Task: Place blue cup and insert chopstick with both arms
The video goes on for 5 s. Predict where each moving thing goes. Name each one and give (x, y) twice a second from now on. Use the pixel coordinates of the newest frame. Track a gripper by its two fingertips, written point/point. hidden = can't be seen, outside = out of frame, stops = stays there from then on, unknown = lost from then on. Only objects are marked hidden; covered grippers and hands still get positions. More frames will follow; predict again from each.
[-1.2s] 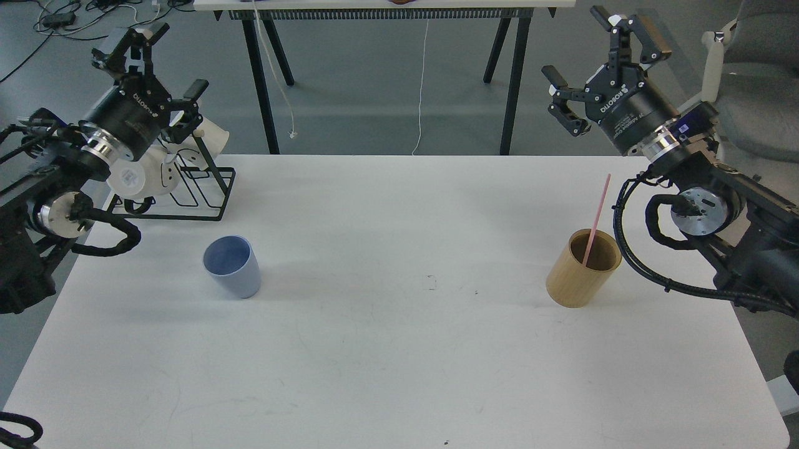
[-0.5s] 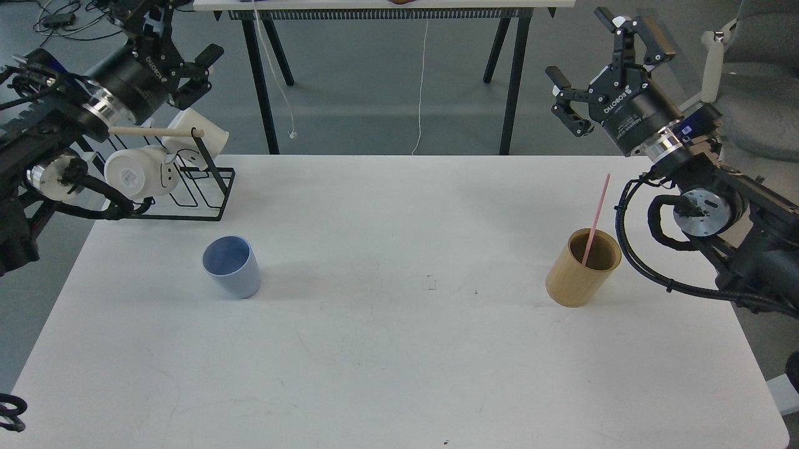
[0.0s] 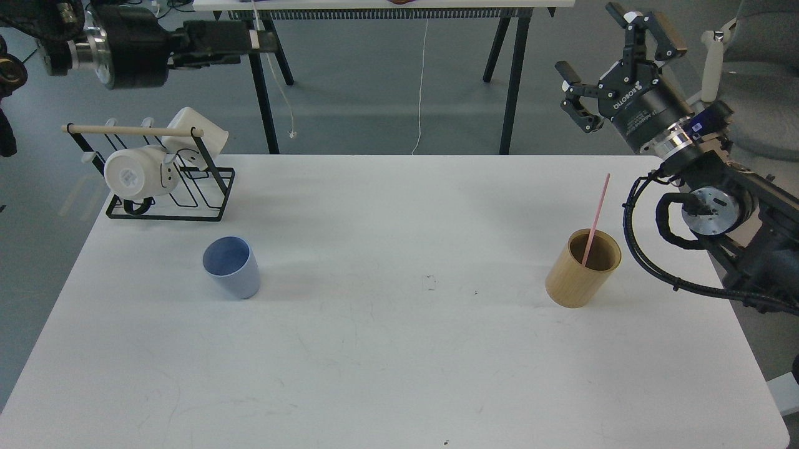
blue cup: (232, 267) (232, 267) (232, 267) (232, 267) (235, 264) (300, 245) (393, 225) (383, 242) (387, 252) (398, 259) (406, 259)
robot's left gripper: (269, 45)/(234, 57) (224, 228)/(186, 204) (220, 252)/(183, 230) (228, 254)/(205, 242) (209, 255)/(209, 255) (250, 198)/(250, 198) (393, 218)/(393, 218) (372, 220)/(372, 220) (377, 232)/(377, 232) (394, 241)/(385, 229) (437, 222)/(403, 198)
robot's right gripper: (610, 3)/(561, 59) (618, 13)/(569, 67) (624, 13)/(575, 68) (625, 25)/(577, 79) (624, 31)/(577, 84) outside/(660, 31) outside outside outside outside outside/(760, 134)

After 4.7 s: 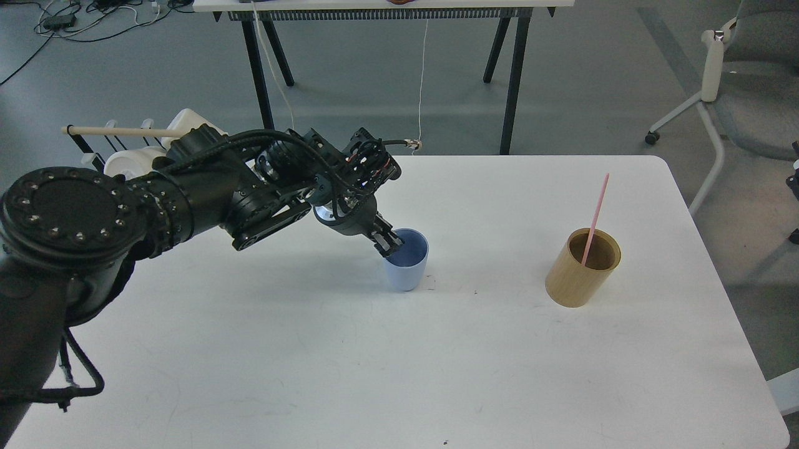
pink chopstick: (593, 232) (593, 232) (593, 232) (589, 232) (592, 226) (621, 193) (555, 124) (445, 136) (401, 182) (405, 210) (393, 228)
robot's left gripper: (400, 249)/(380, 224) (426, 142)/(392, 154) (304, 37)/(330, 88) (304, 53)/(330, 102) (304, 59)/(330, 108) (307, 60)/(333, 108) (293, 91)/(317, 137) (253, 145)/(275, 186) (254, 146)/(276, 187) (254, 146)/(276, 187) (258, 140)/(280, 181)
robot's right gripper: outside (684, 85)/(670, 131) (614, 161)/(643, 167) (573, 176)/(586, 180) (582, 174)/(583, 175) (626, 133)/(627, 133) outside (428, 50)/(428, 50) (396, 123)/(397, 123) (390, 151)/(408, 146) (395, 76)/(428, 83)

